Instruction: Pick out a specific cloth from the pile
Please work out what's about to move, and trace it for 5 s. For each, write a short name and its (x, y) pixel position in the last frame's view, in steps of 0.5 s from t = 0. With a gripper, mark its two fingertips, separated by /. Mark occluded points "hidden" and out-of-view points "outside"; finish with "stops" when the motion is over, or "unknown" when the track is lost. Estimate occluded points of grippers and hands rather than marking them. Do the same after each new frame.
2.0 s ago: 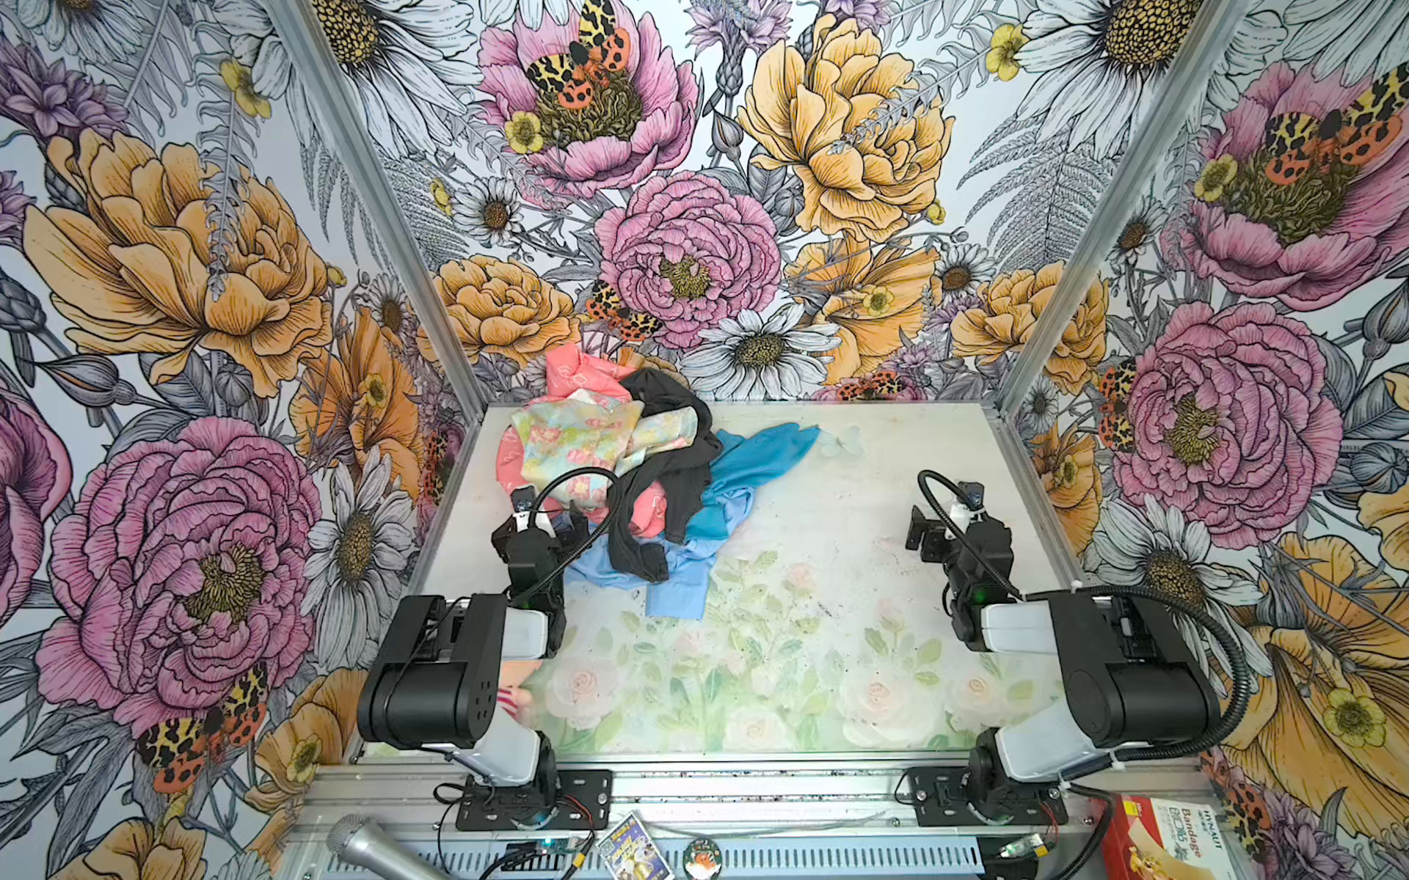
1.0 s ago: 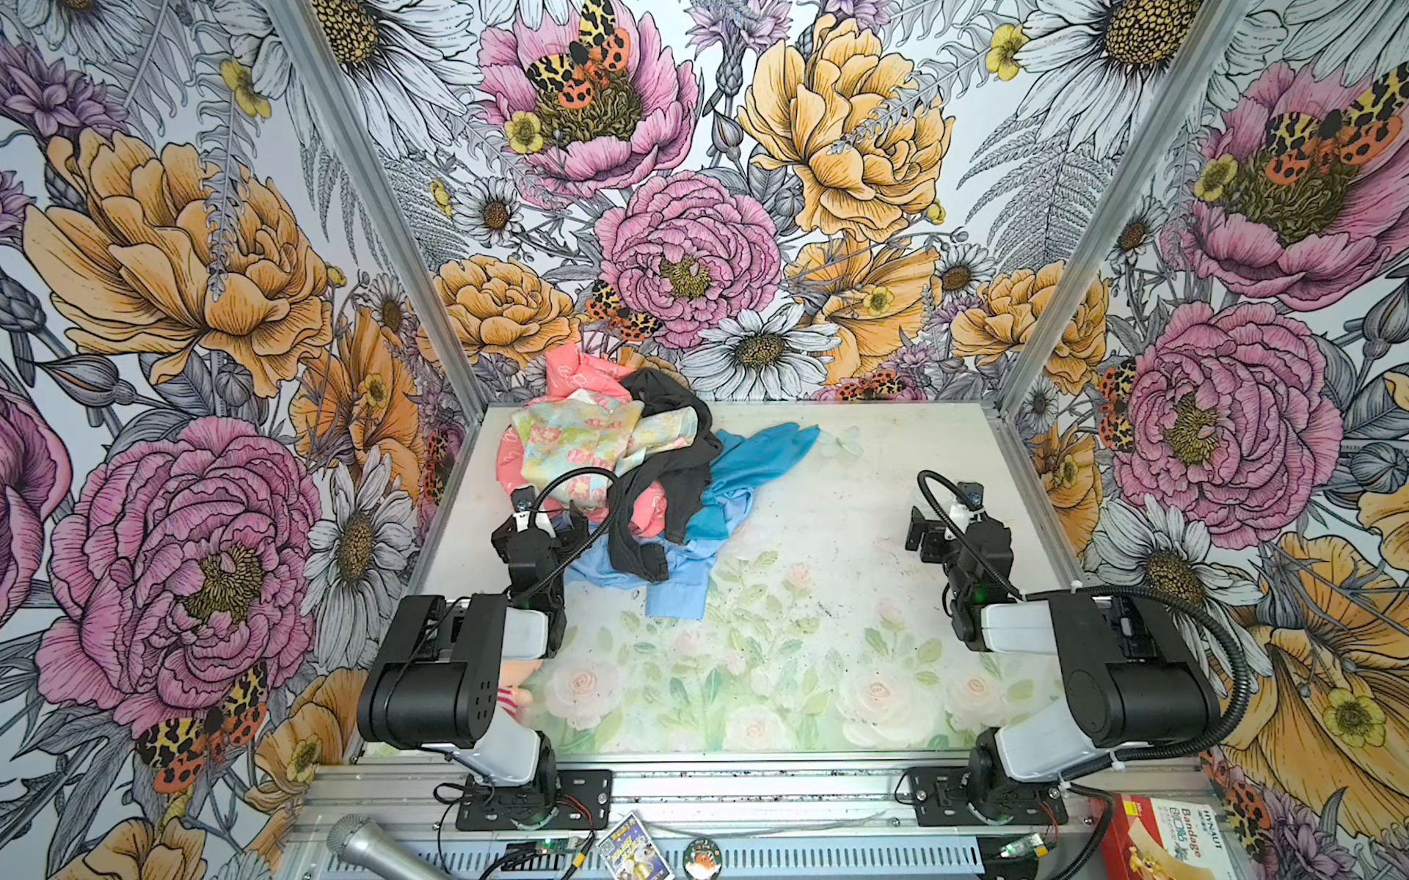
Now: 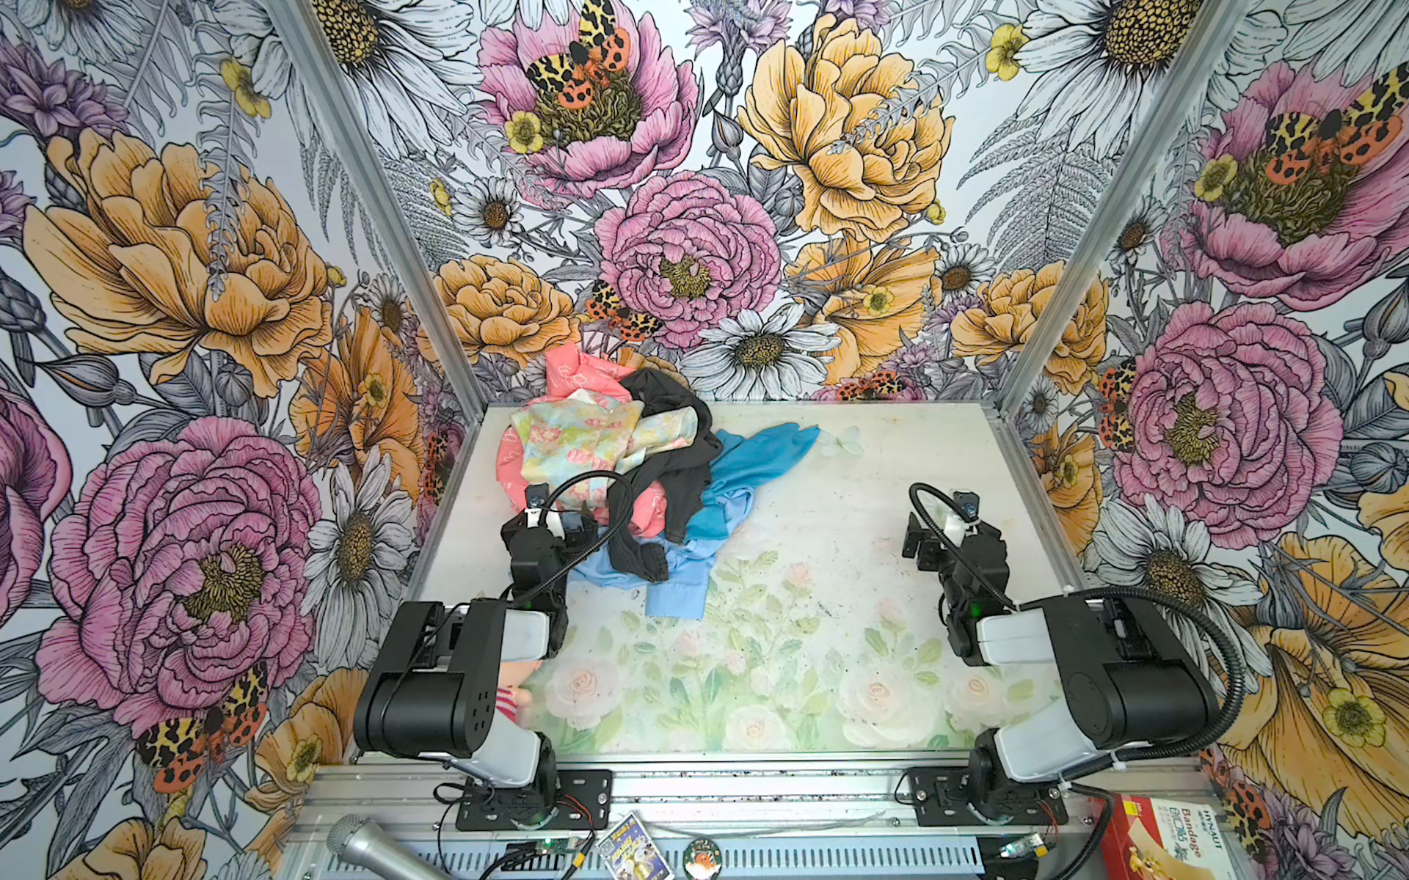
left gripper: (517, 515)/(586, 504) (512, 496)/(578, 486) (509, 458)/(568, 453) (535, 499)/(581, 515) (542, 528)/(579, 550) (549, 533)/(587, 552) (555, 532)/(590, 550) (575, 534)/(586, 543) (569, 508)/(578, 516) (561, 475)/(570, 484) (566, 427)/(575, 436)
right gripper: (909, 515)/(964, 510) (909, 510)/(964, 504) (903, 488)/(955, 486) (823, 484)/(839, 510) (766, 513)/(782, 546) (765, 519)/(778, 552) (764, 524)/(777, 557) (769, 530)/(782, 566) stops

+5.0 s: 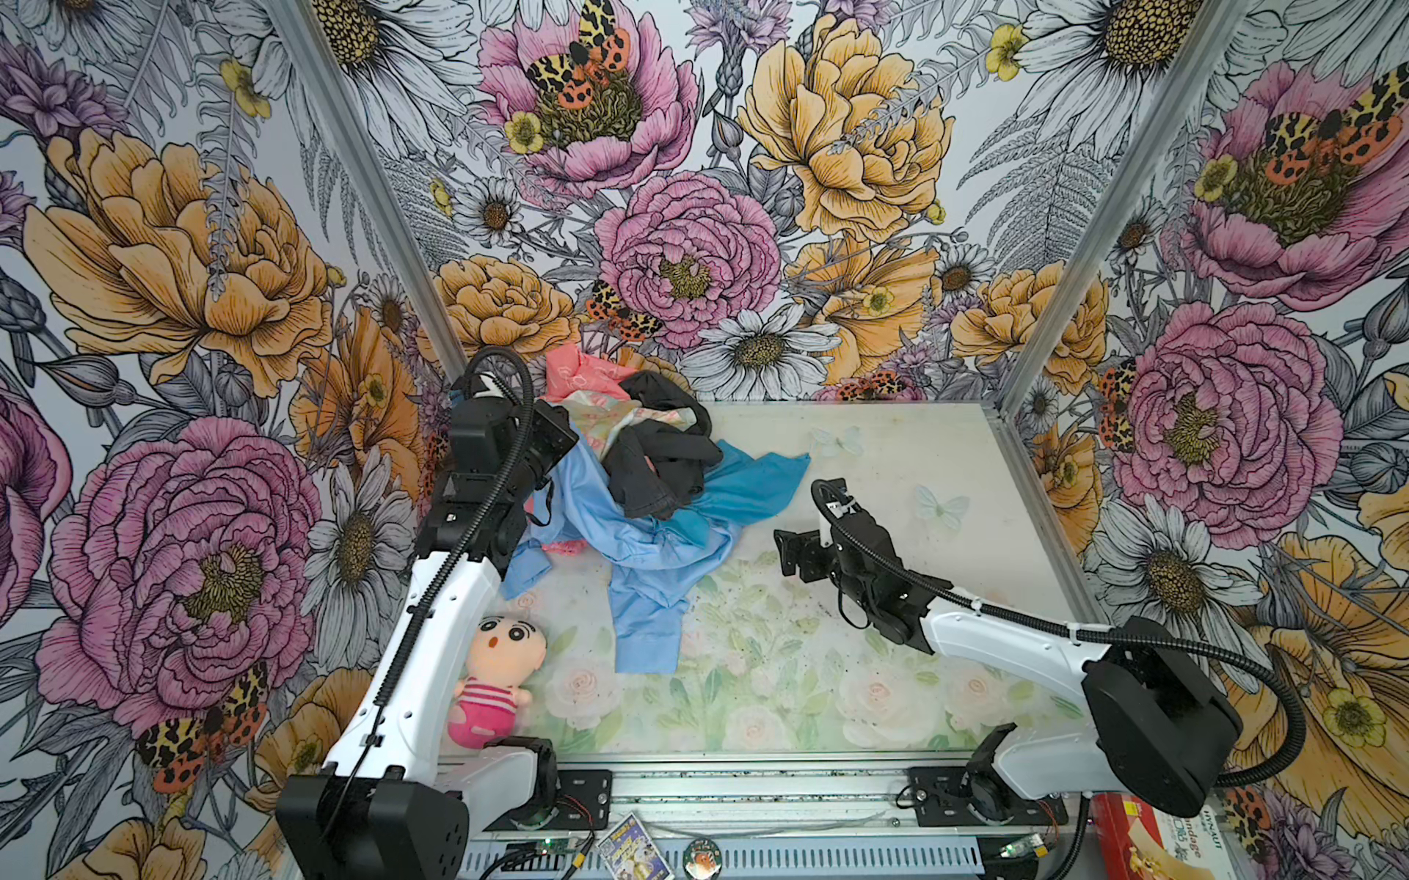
light blue shirt: (627, 550) (616, 524) (617, 509) (619, 510) (625, 515) (664, 511) (728, 501) (839, 464) (958, 418) (960, 447) (933, 546)
left gripper: (566, 427)/(575, 436) (588, 361)/(597, 370) (605, 336)/(613, 345) (623, 356)/(632, 365) (597, 383)/(605, 394) (605, 416)/(620, 434) (661, 431)/(683, 451) (704, 440)/(722, 462) (702, 447)/(720, 469) stops
right gripper: (775, 532)/(786, 568) (773, 526)/(786, 563) (724, 523)/(746, 565) (647, 530)/(678, 572) (656, 493)/(672, 513) (704, 436)/(712, 445) (797, 376)/(803, 385) (920, 332)/(925, 341) (1004, 286)/(1008, 295) (1022, 330)/(1026, 339) (980, 477)/(984, 486)

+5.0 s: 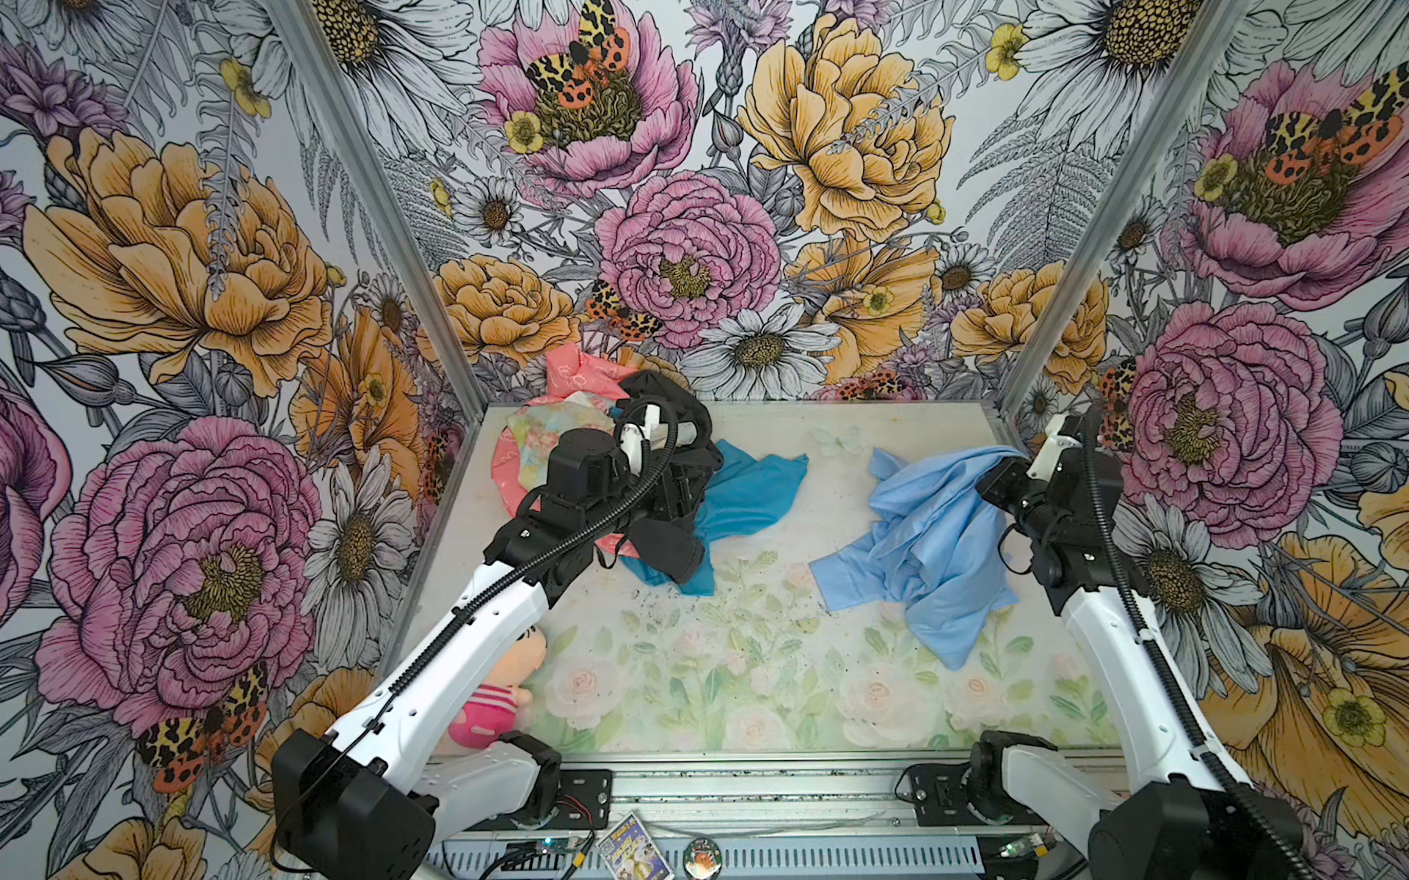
light blue shirt: (933, 546) (927, 557) (927, 557) (927, 557) (927, 557) (930, 558) (933, 560) (940, 561) (958, 541) (958, 532) (960, 529)
left gripper: (696, 451)/(713, 473) (667, 458)/(685, 482) (656, 465)/(674, 493) (650, 470)/(668, 500) (642, 481)/(660, 512) (632, 484)/(649, 516) (621, 484)/(637, 518) (596, 482)/(616, 517) (555, 482)/(590, 502) (524, 510)/(572, 524) (498, 527)/(561, 524)
right gripper: (980, 477)/(984, 486) (958, 515)/(962, 524) (943, 522)/(947, 531) (935, 515)/(937, 532) (971, 476)/(960, 506) (947, 490)/(939, 517) (907, 519)/(904, 540) (889, 539)/(889, 554) (905, 508)/(903, 526) (909, 488)/(927, 517) (920, 516)/(964, 517)

